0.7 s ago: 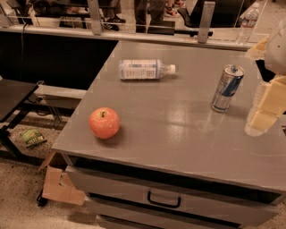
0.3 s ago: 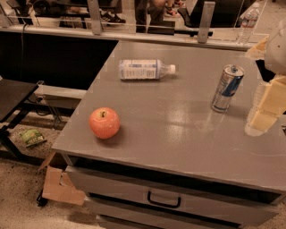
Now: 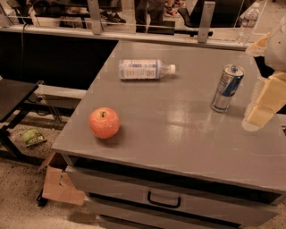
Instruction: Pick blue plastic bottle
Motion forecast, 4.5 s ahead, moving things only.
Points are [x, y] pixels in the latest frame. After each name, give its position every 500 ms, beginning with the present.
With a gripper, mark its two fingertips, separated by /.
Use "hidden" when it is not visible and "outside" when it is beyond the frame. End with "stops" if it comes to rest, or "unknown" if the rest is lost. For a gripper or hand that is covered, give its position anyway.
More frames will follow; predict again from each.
clear plastic bottle with blue and white label: [146, 70] [146, 70] [146, 70] [146, 70] [146, 70] [146, 70] [146, 69] [144, 67] [150, 57] [164, 41]
robot gripper: [249, 127]/[248, 52] [233, 99]/[242, 34] [212, 82]/[225, 28] [191, 76]/[205, 31] [172, 79]/[187, 39] [167, 78]/[178, 42] [158, 76]/[166, 51] [149, 73]/[156, 58] [156, 63]/[162, 49] [172, 51]/[178, 35]

